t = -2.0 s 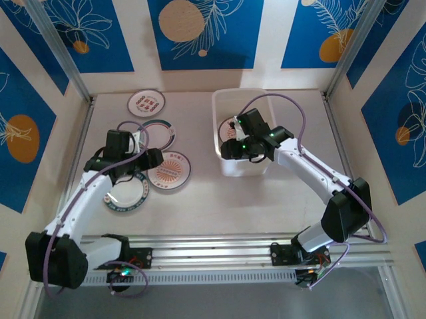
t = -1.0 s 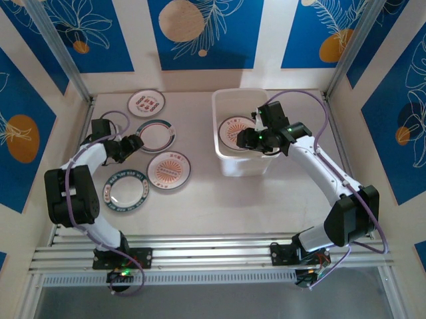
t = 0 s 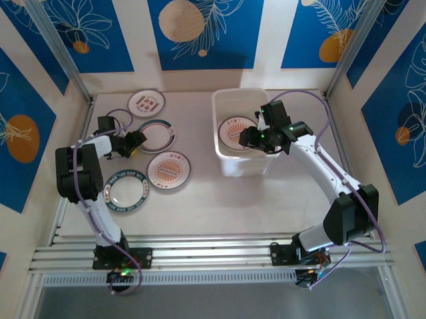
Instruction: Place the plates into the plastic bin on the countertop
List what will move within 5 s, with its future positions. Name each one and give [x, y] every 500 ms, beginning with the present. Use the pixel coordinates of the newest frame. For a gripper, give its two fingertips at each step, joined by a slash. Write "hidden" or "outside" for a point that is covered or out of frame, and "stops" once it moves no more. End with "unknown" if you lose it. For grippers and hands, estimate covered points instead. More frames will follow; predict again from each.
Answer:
plate with green and red rings: [156, 136] [157, 135] [161, 134] [162, 137] [164, 137] [171, 132] [183, 133] [185, 129] [189, 129] [193, 128] [194, 125]
robot's left gripper: [138, 149]/[145, 141] [140, 146]/[144, 141] [143, 142]/[144, 142] [143, 141]/[143, 141] [142, 139]/[142, 139] [149, 135]/[149, 135] [161, 134]/[161, 133] [160, 130]/[161, 130] [164, 131]/[164, 130] [168, 129]/[169, 129] [170, 129]/[171, 129]
robot's right gripper: [242, 140]/[253, 143] [243, 141]/[253, 144] [243, 144]/[254, 146] [246, 144]/[256, 147] [249, 149]/[259, 152] [242, 151]/[252, 153] [224, 152]/[235, 151] [221, 146]/[231, 147] [221, 139]/[230, 140] [216, 135]/[224, 137] [217, 131]/[219, 132]

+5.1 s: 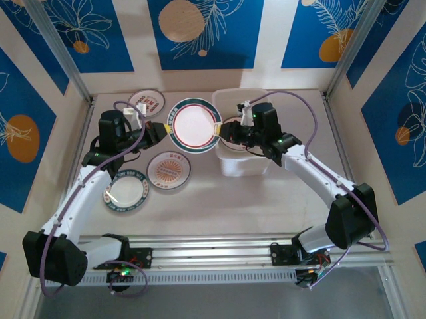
plate with green and red rings: [194, 125] [196, 128] [205, 126] [215, 117] [233, 110] [245, 117] [245, 122] [243, 126] [240, 126] [239, 130] [238, 132]
robot's left gripper: [170, 129]/[170, 128] [171, 133]/[174, 132] [168, 132]/[178, 128] [155, 120]/[166, 114] [148, 121]/[160, 114] [148, 125]/[160, 118] [144, 136]/[157, 129] [141, 141]/[155, 134] [141, 142]/[154, 135] [141, 144]/[154, 137] [142, 148]/[155, 140]
robot's right gripper: [218, 131]/[219, 131] [220, 132]/[221, 132] [229, 133]/[229, 133] [236, 122]/[237, 122] [251, 118]/[251, 118] [262, 129]/[262, 129] [259, 134]/[259, 135] [254, 132]/[254, 132] [251, 130]/[252, 134] [249, 125]/[254, 140] [247, 123]/[257, 142]

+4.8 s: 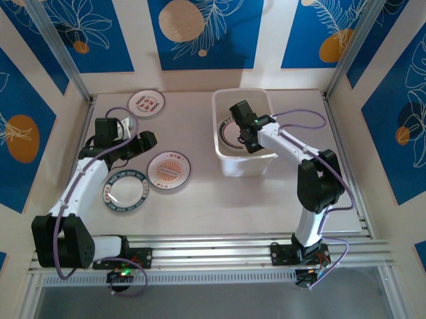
plate with orange sunburst: [168, 170] [168, 170] [168, 170] [168, 170] [168, 170] [169, 170] [170, 169] [173, 166] [176, 165] [180, 167] [184, 169]
robot's left gripper: [142, 147]/[155, 140] [139, 153]/[152, 145] [138, 173]/[152, 164] [143, 191]/[155, 181] [149, 197]/[161, 185] [155, 195]/[165, 184] [160, 189]/[167, 180] [163, 186]/[166, 181] [165, 182]/[166, 181] stops
robot's right gripper: [247, 124]/[256, 143] [249, 116]/[261, 134] [246, 131]/[262, 143] [243, 137]/[260, 147] [243, 137]/[260, 147] [245, 136]/[261, 146] [245, 136]/[261, 146] [245, 135]/[261, 146] [246, 136]/[261, 146] [245, 139]/[260, 149] [244, 142]/[260, 151]

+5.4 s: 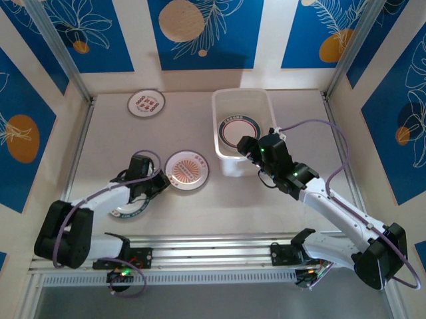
plate with orange sunburst: [186, 170] [191, 171] [192, 170] [192, 170] [194, 166] [189, 158] [187, 140] [188, 133] [190, 130] stops
robot's left gripper: [170, 184]/[170, 183] [172, 183]/[174, 181] [174, 182]/[177, 179] [176, 181]/[179, 179] [179, 174]/[180, 173] [172, 165]/[172, 165] [166, 147]/[166, 147] [170, 137]/[170, 136] stops
robot's right gripper: [243, 142]/[259, 151] [244, 142]/[260, 151] [245, 141]/[260, 151] [245, 141]/[260, 151] [246, 141]/[260, 151] [244, 146]/[259, 155] [238, 146]/[252, 152] [218, 139]/[229, 143] [213, 137]/[221, 139] [212, 135]/[215, 137] [212, 134]/[213, 134]

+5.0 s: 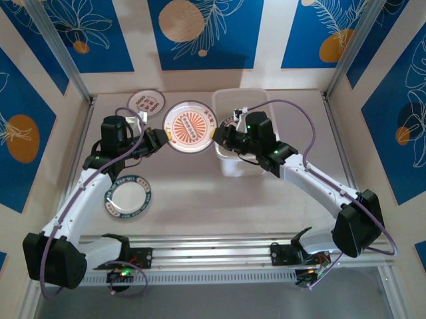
plate with orange sunburst: [190, 127] [209, 118] [238, 117] [245, 121] [244, 126] [241, 133] stops
robot's left gripper: [170, 138]/[171, 136] [166, 132]/[174, 125] [155, 125]/[165, 118] [152, 129]/[162, 120] [149, 134]/[159, 125] [149, 137]/[159, 128] [145, 137]/[155, 127] [143, 130]/[152, 118] [143, 121]/[151, 110] [142, 119]/[148, 107] [142, 117]/[144, 112]
robot's right gripper: [212, 134]/[213, 134] [225, 129]/[226, 130] [257, 127]/[258, 127] [256, 133]/[257, 134] [252, 134]/[252, 135] [246, 134]/[252, 146] [252, 129]/[263, 145] [255, 126]/[268, 137] [258, 129]/[270, 138] [261, 130]/[273, 140] [261, 132]/[273, 141]

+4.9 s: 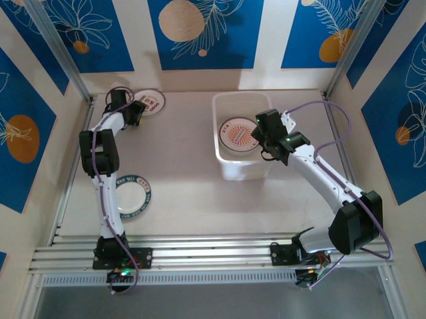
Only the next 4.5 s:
white plate with red characters: [147, 102] [153, 103] [156, 99] [169, 91] [179, 91] [188, 98] [196, 104] [208, 106] [228, 115] [249, 126]
robot's left gripper: [142, 118]/[145, 109] [144, 115]/[145, 114] [145, 113]/[145, 113] [148, 100]/[148, 100] [166, 105]/[166, 105] [173, 111]/[173, 111] [176, 114]/[177, 114] [169, 119]/[177, 113] [152, 121]/[164, 113] [143, 134]/[156, 124]
robot's right gripper: [261, 131]/[273, 141] [260, 133]/[272, 142] [259, 134]/[271, 143] [238, 131]/[250, 137] [220, 123]/[229, 126] [214, 120]/[222, 122] [213, 119]/[215, 120] [215, 120]/[215, 121] [250, 128]/[250, 128] [257, 141]/[258, 141]

